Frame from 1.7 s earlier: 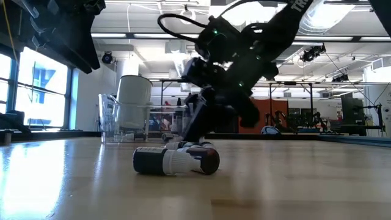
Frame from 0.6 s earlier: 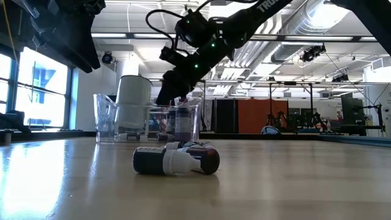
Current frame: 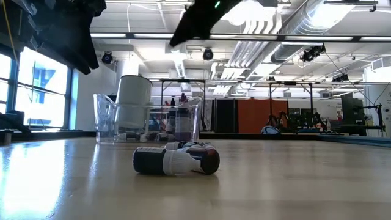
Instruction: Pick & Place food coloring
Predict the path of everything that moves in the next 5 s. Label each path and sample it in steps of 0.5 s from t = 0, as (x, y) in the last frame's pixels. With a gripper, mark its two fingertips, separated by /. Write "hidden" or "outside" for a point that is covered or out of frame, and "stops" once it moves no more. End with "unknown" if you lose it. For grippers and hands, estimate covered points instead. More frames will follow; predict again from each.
small dark food coloring bottle: (180, 149) (180, 149) (180, 149) (180, 149) (182, 145) (162, 75) (148, 93) (142, 126) (141, 136) stops
robot's left gripper: (93, 71)/(99, 67) (127, 69)/(123, 58) (182, 118)/(181, 115) (184, 153)/(180, 155) (182, 151)/(181, 152) (167, 72)/(166, 73) (148, 85)/(149, 85) (141, 130)/(142, 130) (143, 137)/(144, 138) (142, 133)/(146, 133) (149, 74)/(152, 69)
robot's right gripper: (169, 48)/(171, 46) (231, 63)/(230, 64) (249, 103)/(248, 101) (249, 86)/(248, 86) (250, 87)/(249, 87) (251, 88)/(250, 88) (253, 90)/(252, 90) stops

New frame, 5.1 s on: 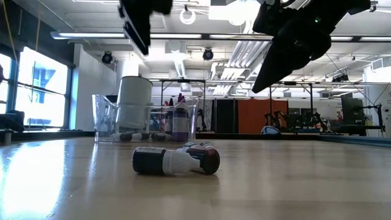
dark green food coloring bottle: (166, 161) (166, 161) (166, 161) (167, 161) (169, 160) (175, 161) (168, 162) (145, 167) (148, 167) (152, 167) (146, 168)
small dark food coloring bottle: (200, 150) (200, 150) (200, 150) (206, 151) (211, 151) stops
robot's left gripper: (148, 57)/(149, 51) (149, 34)/(132, 11) (163, 141)/(146, 138) (175, 130)/(160, 128) (174, 145)/(155, 145) (176, 158)/(158, 159) (169, 163)/(149, 160) (145, 172)/(110, 164) (156, 168)/(122, 167) (166, 157)/(131, 159) (183, 126)/(137, 132)
robot's right gripper: (255, 90)/(253, 91) (253, 86)/(251, 87) (248, 83)/(247, 84) stops

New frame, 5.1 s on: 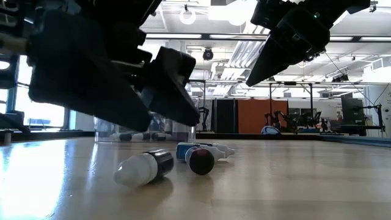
dark green food coloring bottle: (145, 168) (147, 168) (142, 164) (146, 152) (156, 136) (160, 110) (145, 71) (139, 110) (140, 118) (147, 127) (154, 134)
robot's left gripper: (186, 119)/(140, 124) (175, 130)/(124, 135) (175, 167)/(125, 182) (174, 175)/(135, 184) (169, 180)/(151, 187) (175, 105)/(170, 108) (155, 73)/(154, 76) (147, 114)/(148, 115) (147, 117)/(150, 118) (148, 128)/(152, 129) (149, 128)/(153, 129)

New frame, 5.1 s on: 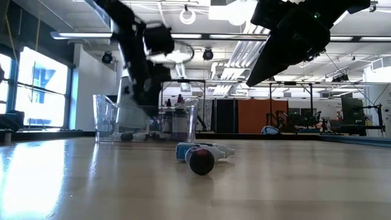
small dark food coloring bottle: (213, 152) (213, 152) (213, 152) (212, 152) (212, 150) (202, 128) (156, 79) (156, 102) (157, 125) (158, 135) (160, 136)
robot's left gripper: (153, 119)/(157, 118) (152, 49)/(156, 47) (126, 25)/(129, 23) (117, 64)/(120, 60) (119, 62)/(122, 59) (118, 63)/(121, 59) (120, 61)/(123, 58) (118, 63)/(121, 60) (117, 64)/(120, 61) (114, 67)/(116, 64) (113, 68)/(116, 65)
robot's right gripper: (249, 83)/(247, 84) (233, 90)/(232, 93) (196, 107)/(194, 108) (215, 143)/(214, 140) (205, 169)/(204, 163) (182, 117)/(183, 115) (149, 72)/(152, 72) (146, 107)/(149, 106) (147, 110)/(152, 107) (160, 60)/(162, 59) (221, 83)/(214, 85)

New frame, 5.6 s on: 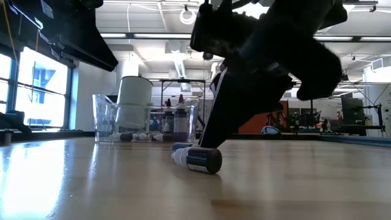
blue food coloring bottle: (195, 153) (191, 153) (189, 153) (183, 132) (175, 99) (169, 93) (167, 121) (167, 131) stops
robot's right gripper: (203, 146)/(201, 144) (199, 146)/(198, 142) (194, 155)/(190, 152) (185, 148)/(183, 146) (152, 62)/(153, 62) (163, 94)/(164, 93) (164, 105)/(166, 104) (163, 70)/(165, 69) (199, 65)/(201, 73) (199, 107)/(198, 113) (198, 108)/(198, 115)

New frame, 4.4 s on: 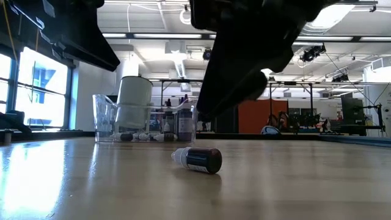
red food coloring bottle: (197, 159) (197, 159) (177, 158) (152, 156) (157, 154) (157, 147) (158, 113) (160, 80) (161, 59) (160, 92) (160, 124)
robot's left gripper: (117, 66)/(120, 62) (115, 68)/(118, 64) (115, 68)/(118, 64) (116, 67)/(118, 64) (116, 67)/(118, 63) (116, 67)/(118, 63) (115, 68)/(118, 64) (115, 68)/(117, 64) (116, 67)/(119, 63) (115, 68)/(118, 64) (102, 55)/(103, 51)
robot's right gripper: (205, 109)/(205, 117) (205, 99)/(203, 106) (186, 141)/(189, 146) (207, 161)/(208, 162) (172, 109)/(173, 111) (155, 144)/(157, 145) (175, 165)/(175, 162) (164, 115)/(165, 116) (155, 66)/(158, 66) (161, 98)/(163, 97) (174, 45)/(177, 45)

